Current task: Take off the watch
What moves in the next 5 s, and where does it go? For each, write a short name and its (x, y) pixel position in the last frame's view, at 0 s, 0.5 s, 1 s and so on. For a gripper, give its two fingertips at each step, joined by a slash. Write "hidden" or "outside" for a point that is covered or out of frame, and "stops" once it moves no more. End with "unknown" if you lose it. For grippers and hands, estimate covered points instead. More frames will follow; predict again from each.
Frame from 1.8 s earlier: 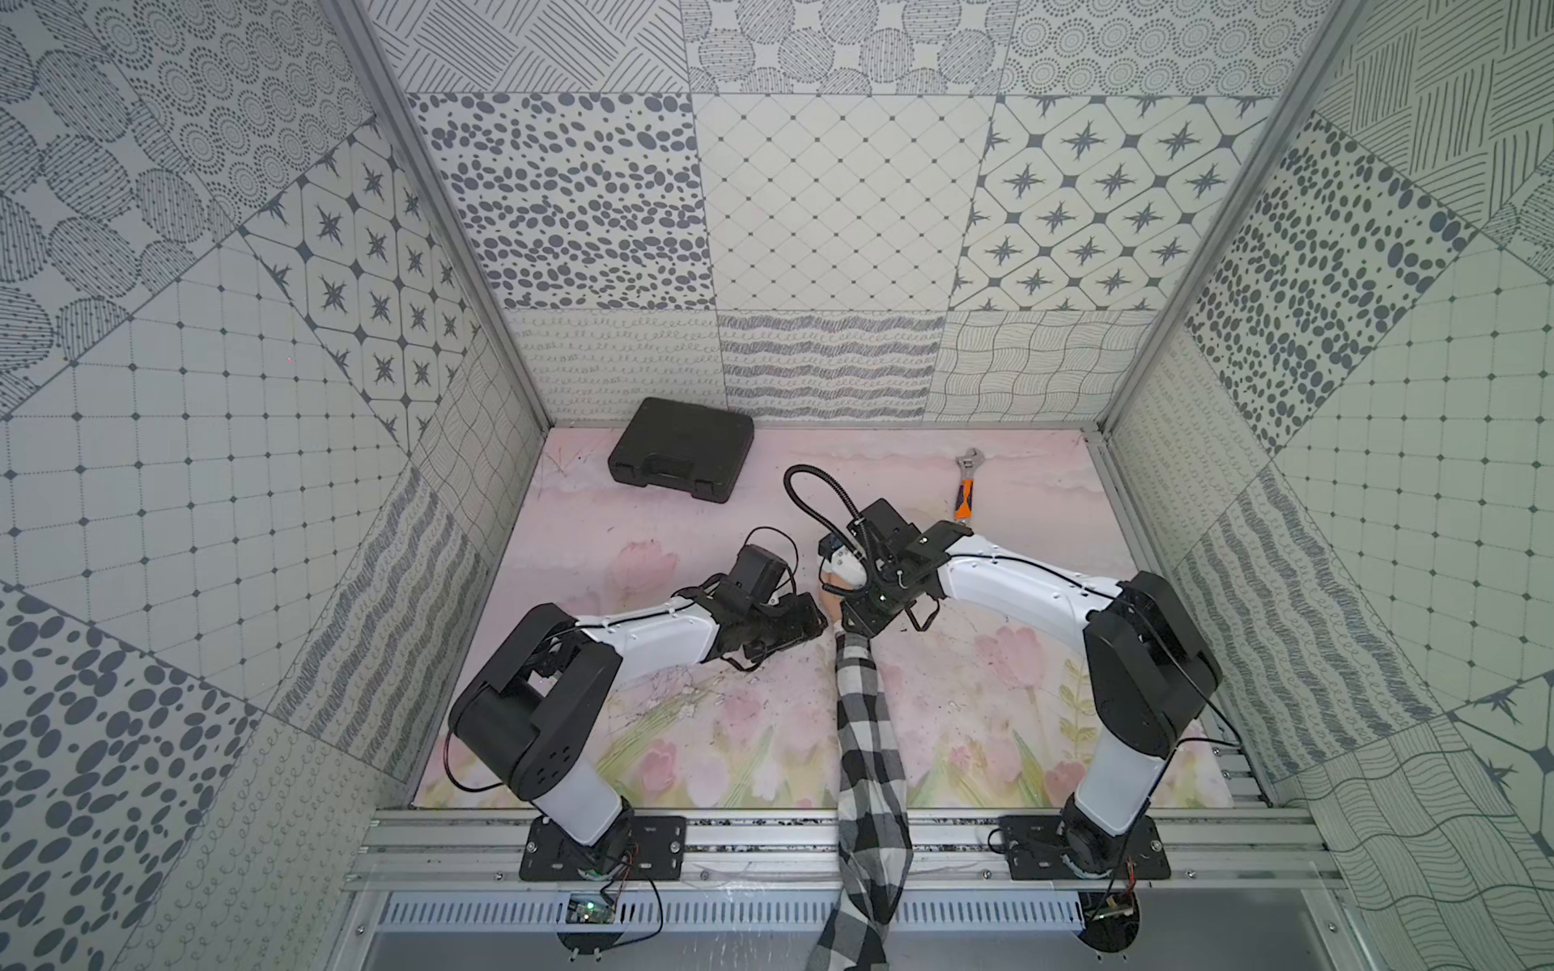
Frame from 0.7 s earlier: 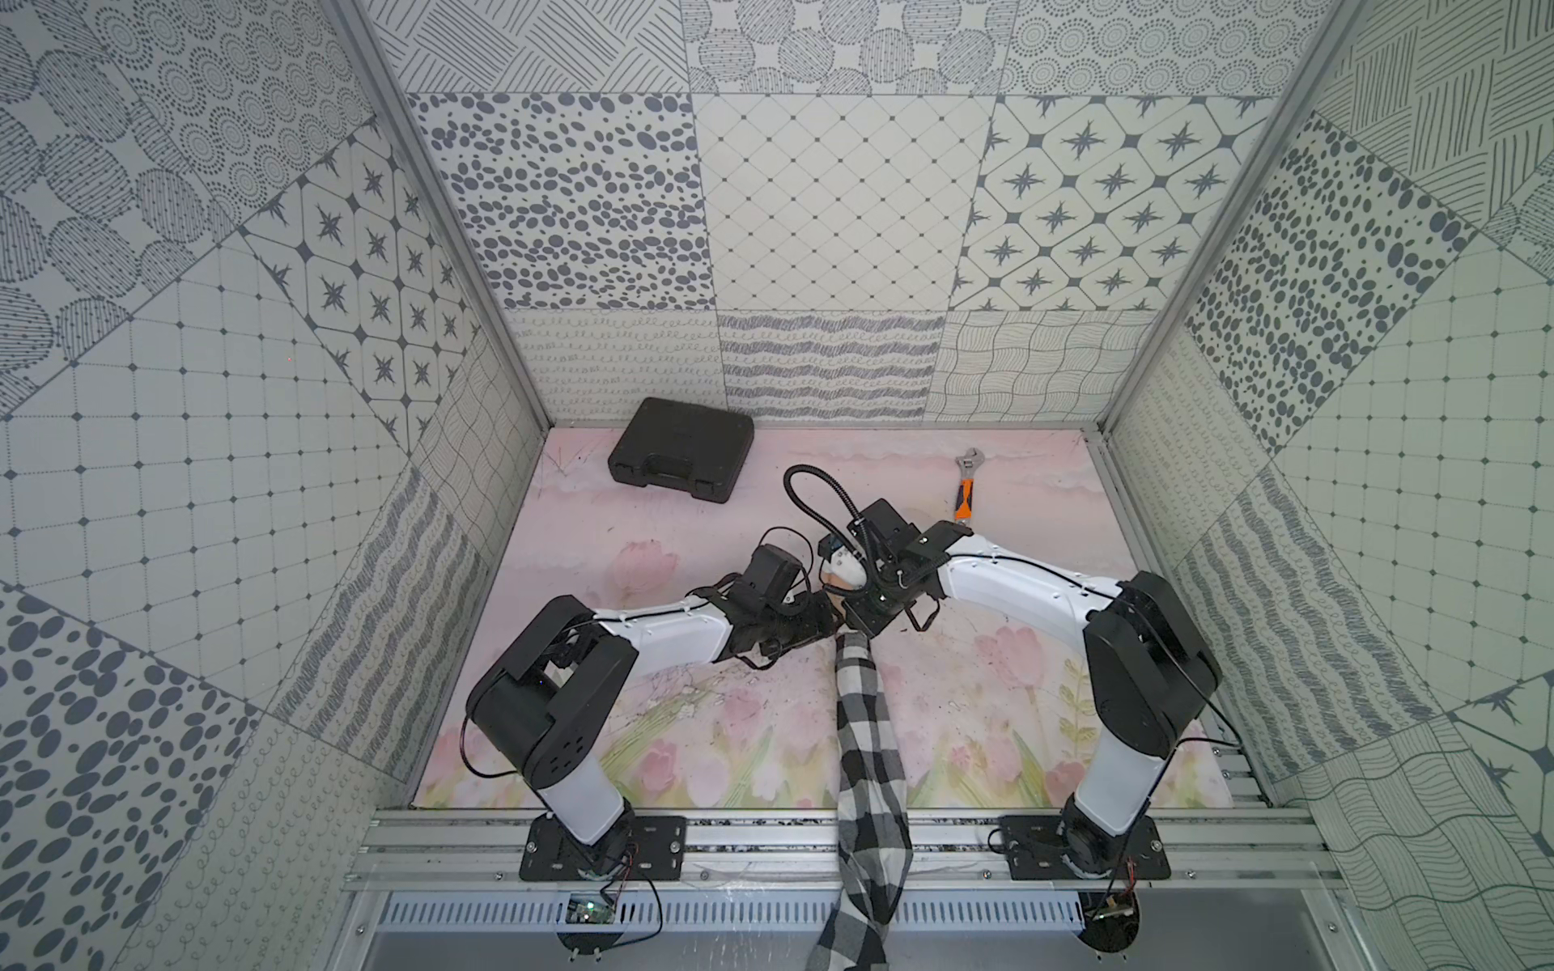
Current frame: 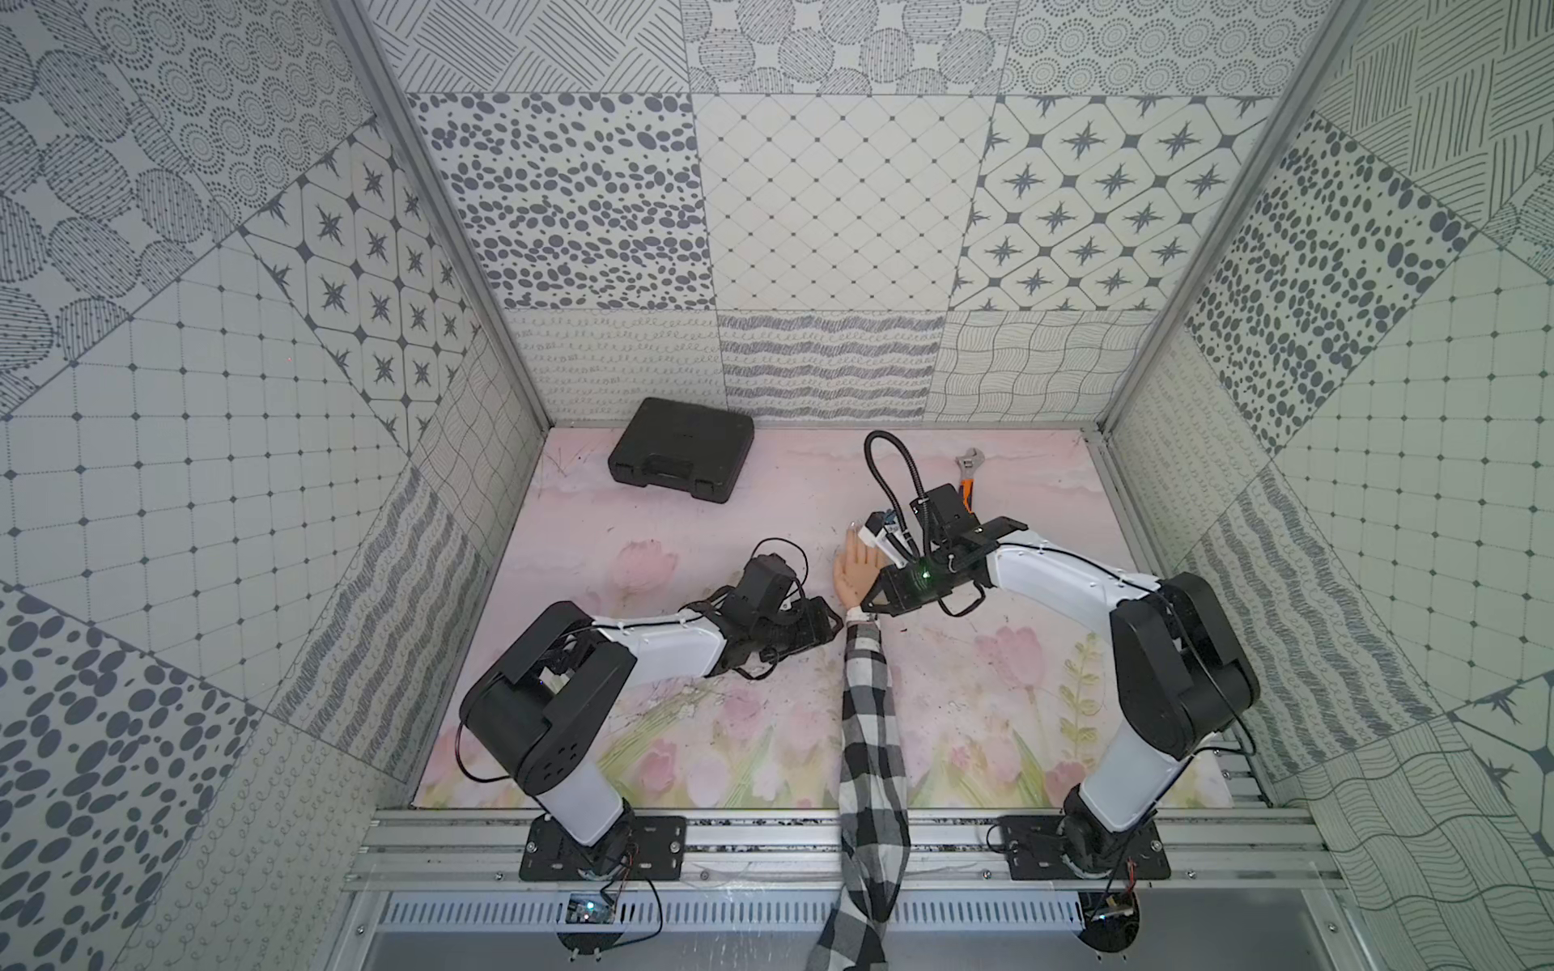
robot's right gripper: (861, 608)/(863, 607) (856, 609)/(857, 609) (857, 612)/(858, 612) (857, 613)/(858, 612) (860, 608)/(861, 608) (855, 604)/(861, 607) (867, 595)/(889, 594) (867, 607)/(897, 600) (859, 615)/(889, 607) stops

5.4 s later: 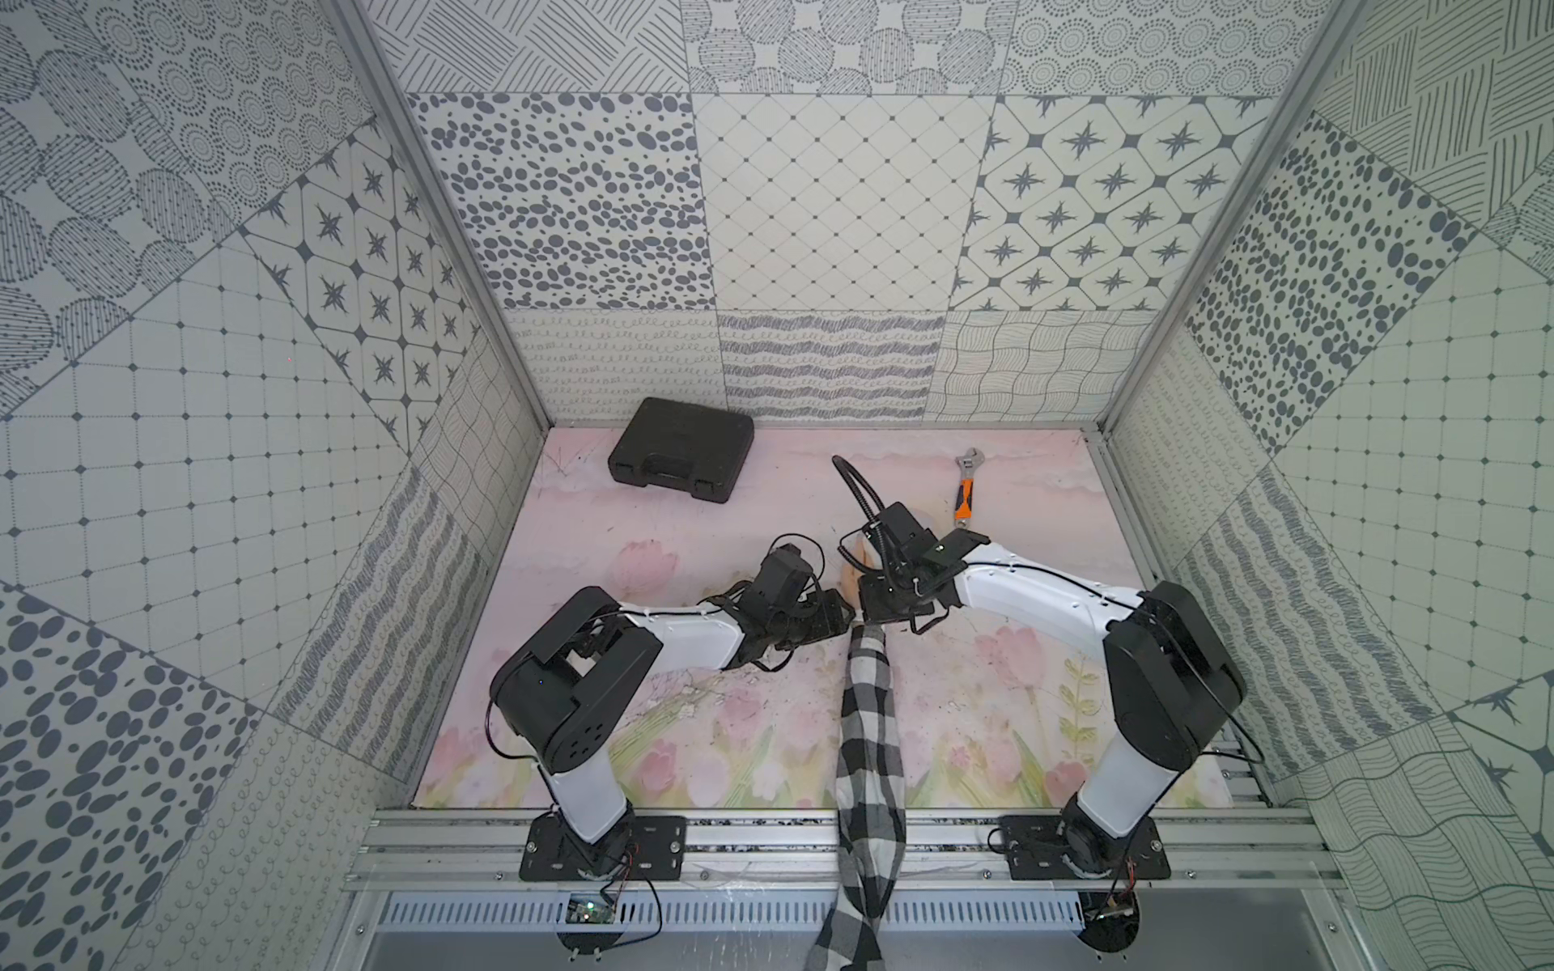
robot's right gripper: (873, 609)/(875, 608) (871, 598)/(872, 599) (865, 597)/(866, 598) (865, 601)/(866, 602) (865, 599)/(866, 600) (860, 587)/(864, 595) (872, 570)/(897, 572) (869, 596)/(898, 584) (865, 599)/(890, 580) (863, 608)/(883, 590) (863, 612)/(881, 595)

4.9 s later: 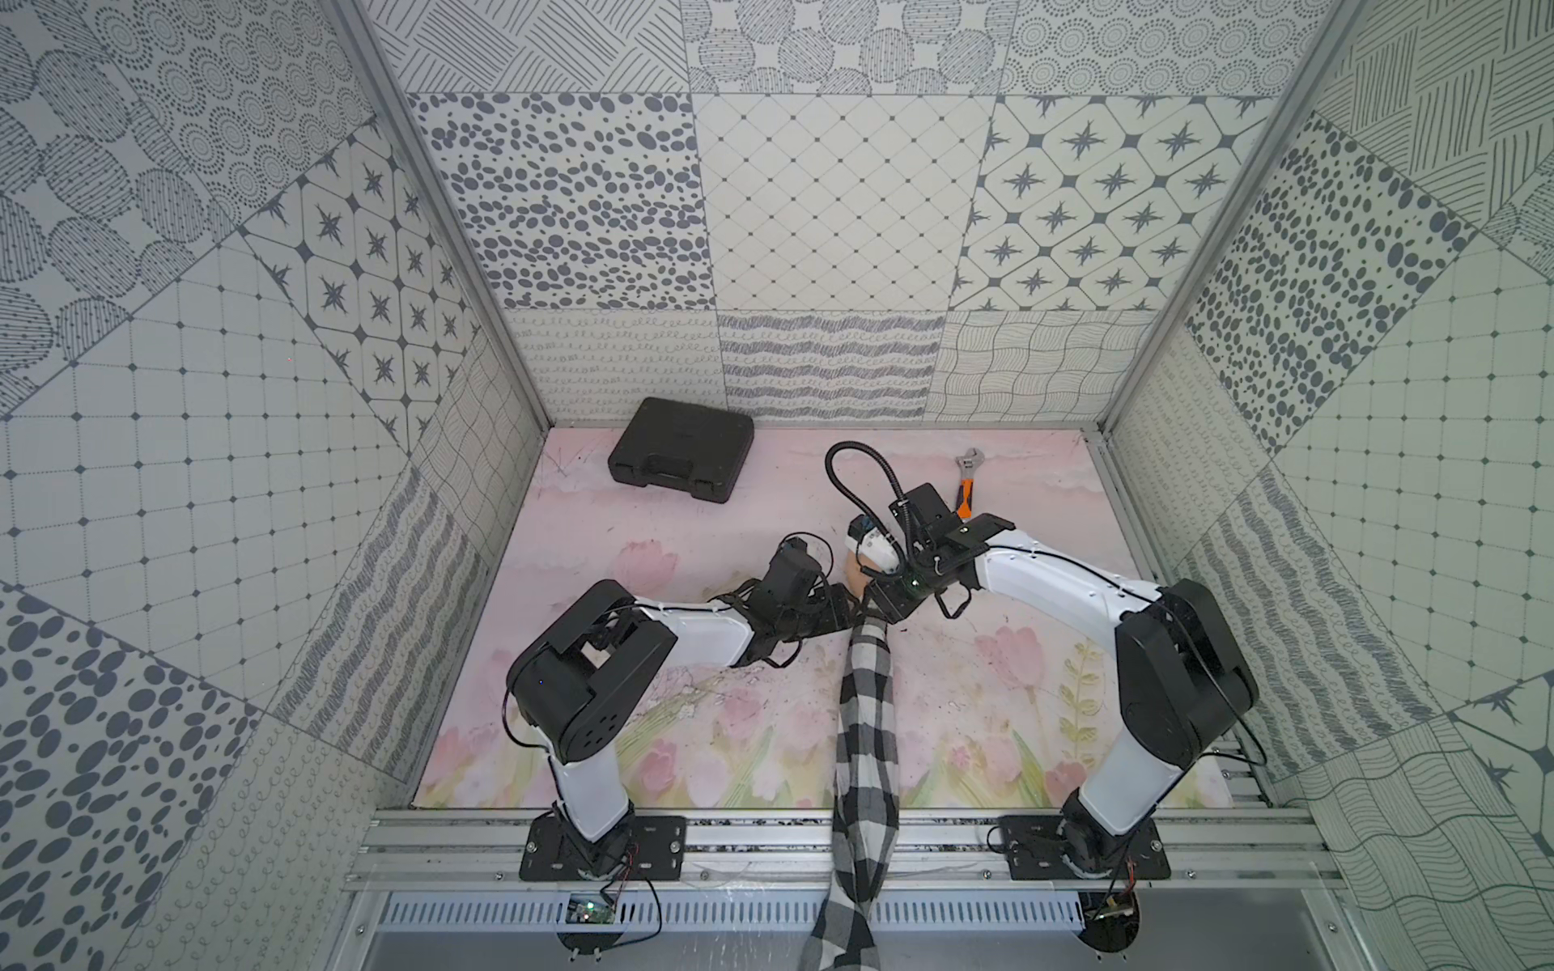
robot's left gripper: (823, 617)/(858, 608) (823, 617)/(858, 608) (825, 617)/(859, 608) (825, 618)/(859, 608) (816, 623)/(851, 613) (805, 612)/(844, 602) (816, 613)/(853, 604) (823, 615)/(859, 606) (821, 612)/(856, 602) (799, 624)/(836, 614) (781, 629)/(820, 617)

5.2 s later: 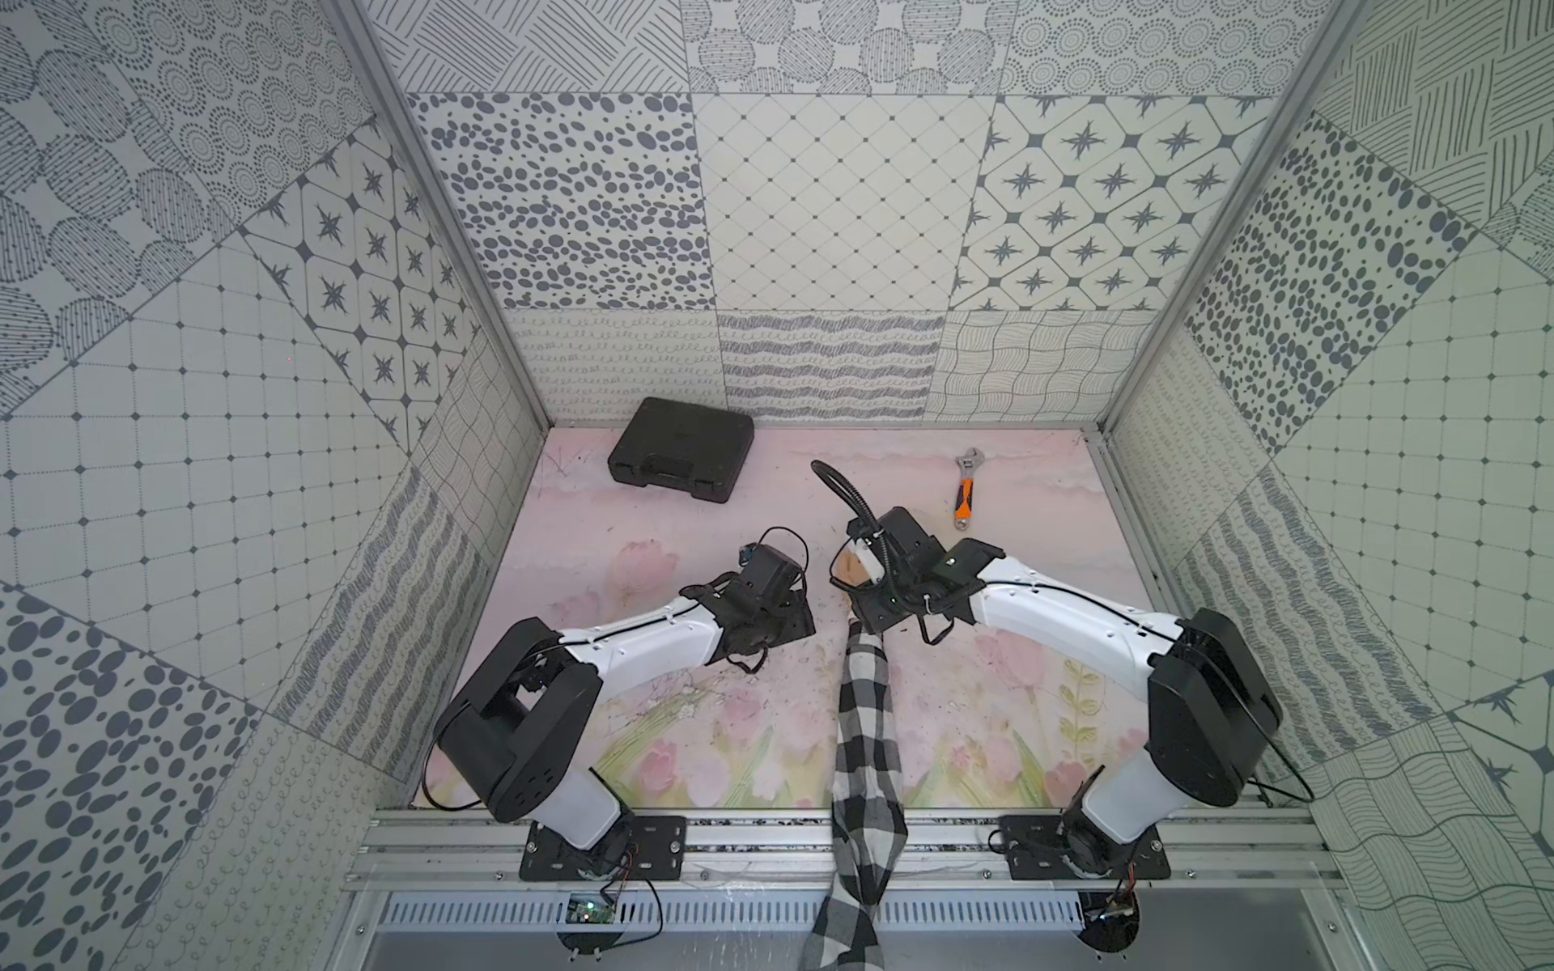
robot's left gripper: (772, 628)/(811, 615) (758, 635)/(797, 621) (756, 639)/(794, 624) (756, 639)/(794, 624) (783, 627)/(823, 609) (829, 615)/(866, 597) (839, 618)/(874, 601) (840, 633)/(874, 620) (842, 636)/(875, 624) (826, 634)/(862, 621) (799, 623)/(840, 607)
robot's right gripper: (857, 608)/(890, 590) (853, 607)/(882, 582) (852, 608)/(877, 583) (861, 605)/(873, 591) (871, 594)/(873, 592) (871, 597)/(872, 597) (874, 599)/(876, 599) (874, 596)/(876, 596) (890, 609)/(913, 612) (900, 597)/(924, 615) (909, 575)/(926, 599)

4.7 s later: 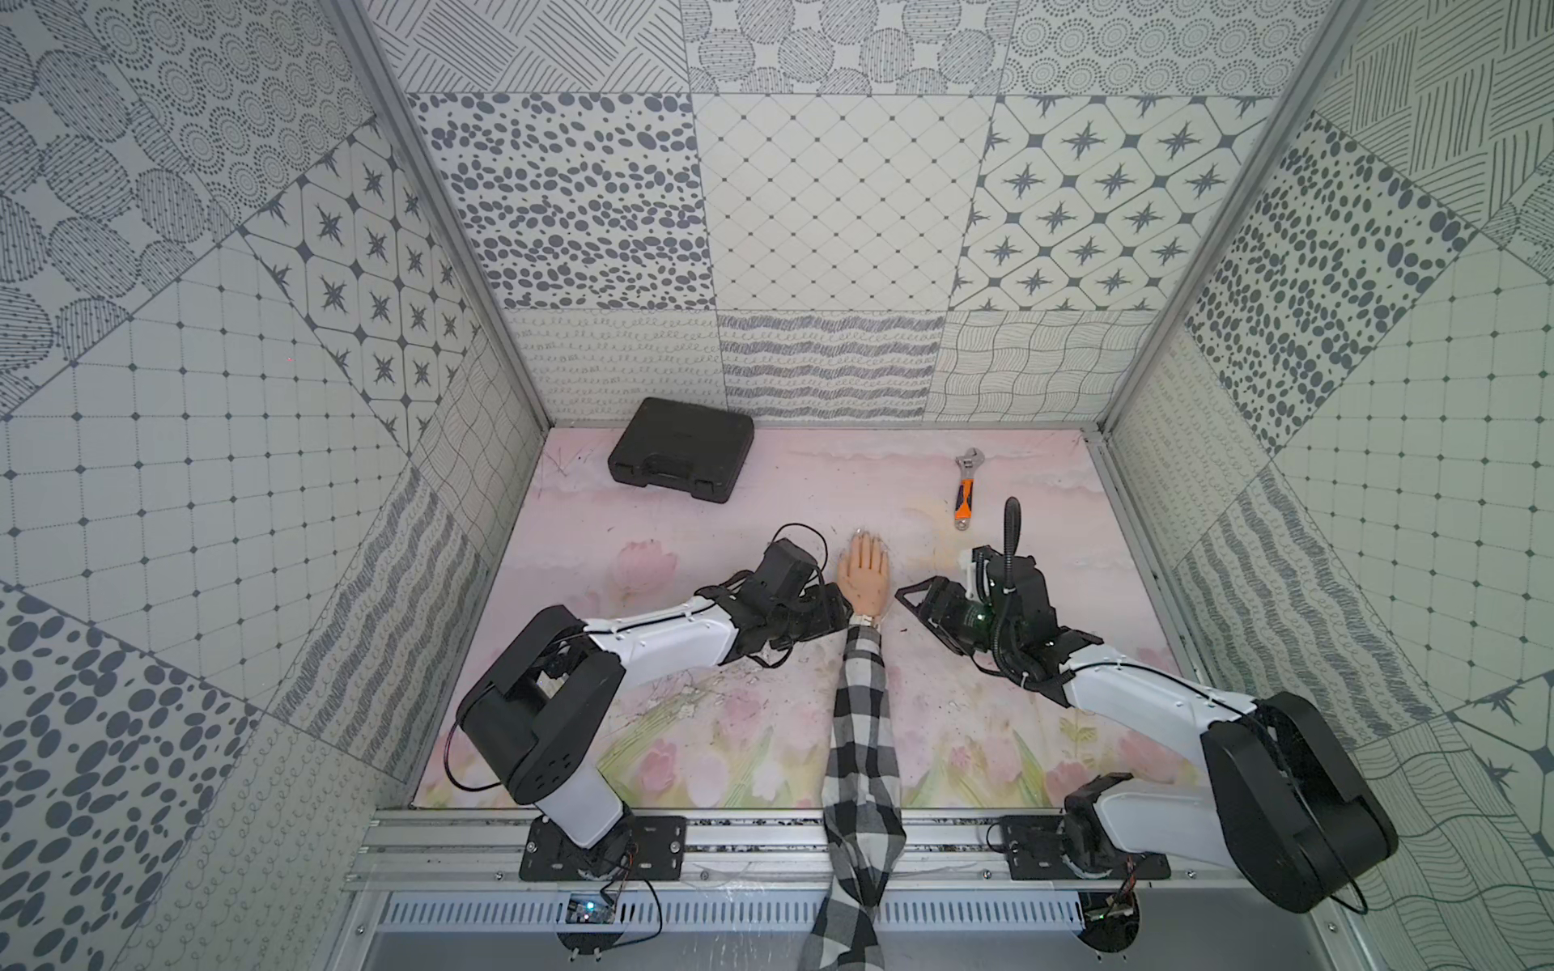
light-strapped wristwatch: (862, 619) (860, 619) (860, 619) (860, 619) (862, 616) (860, 610) (860, 609) (858, 608) (855, 609) (855, 611) (830, 612)
robot's left gripper: (811, 624)/(852, 609) (797, 630)/(838, 615) (802, 643)/(842, 630) (809, 643)/(849, 630) (811, 641)/(850, 628) (805, 646)/(845, 633) (800, 648)/(840, 636) (800, 649)/(840, 636) (800, 650)/(840, 637) (800, 649)/(840, 636) (779, 648)/(820, 633)
robot's right gripper: (899, 593)/(920, 616) (903, 576)/(920, 601) (877, 592)/(891, 620) (855, 589)/(868, 614) (839, 580)/(852, 604) (835, 574)/(847, 597) (878, 584)/(888, 597) (862, 607)/(872, 618) (857, 603)/(864, 611) (859, 609)/(860, 610) (816, 583)/(816, 583)

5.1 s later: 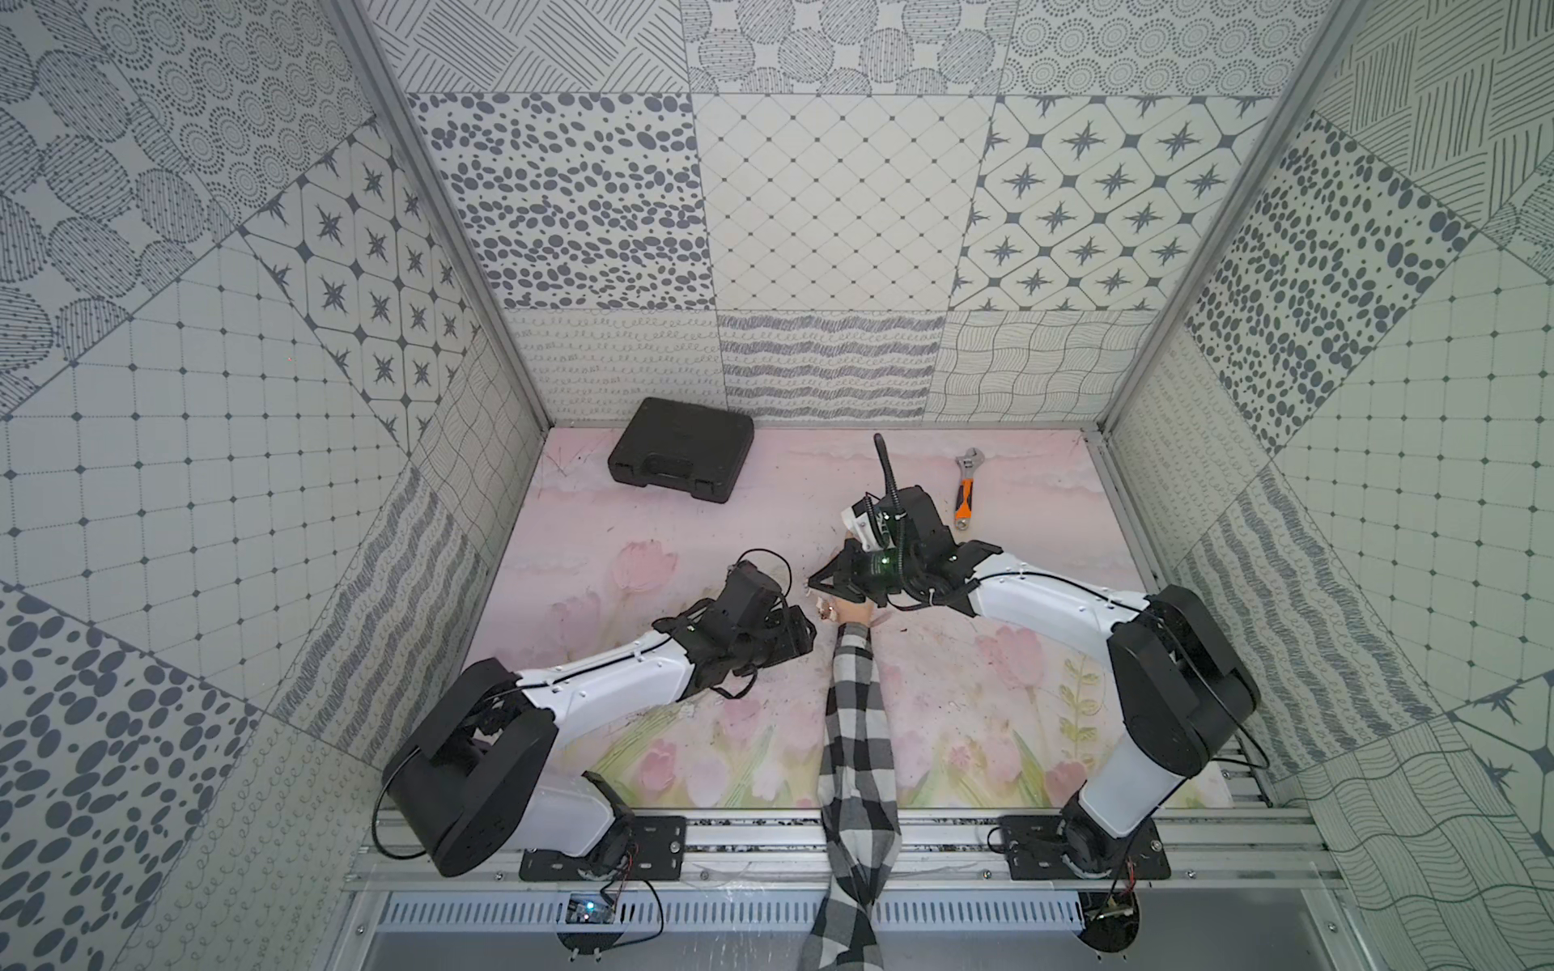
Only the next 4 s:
light-strapped wristwatch: (825, 612) hidden hidden (694, 619) stops
robot's left gripper: (774, 645)/(814, 630) (693, 618)/(734, 592) (663, 632)/(707, 602) (674, 590)/(727, 564) (603, 600)/(663, 586) (590, 590)/(648, 580) (597, 571)/(653, 563) (607, 565)/(663, 561) (609, 561)/(666, 558)
robot's right gripper: (809, 583)/(809, 583) (735, 574)/(735, 574) (655, 593)/(687, 606) (830, 526)/(865, 548) (996, 582)/(1055, 588) (994, 547)/(1049, 550) (991, 549)/(1046, 550) (980, 570)/(1032, 565) (980, 550)/(1032, 545)

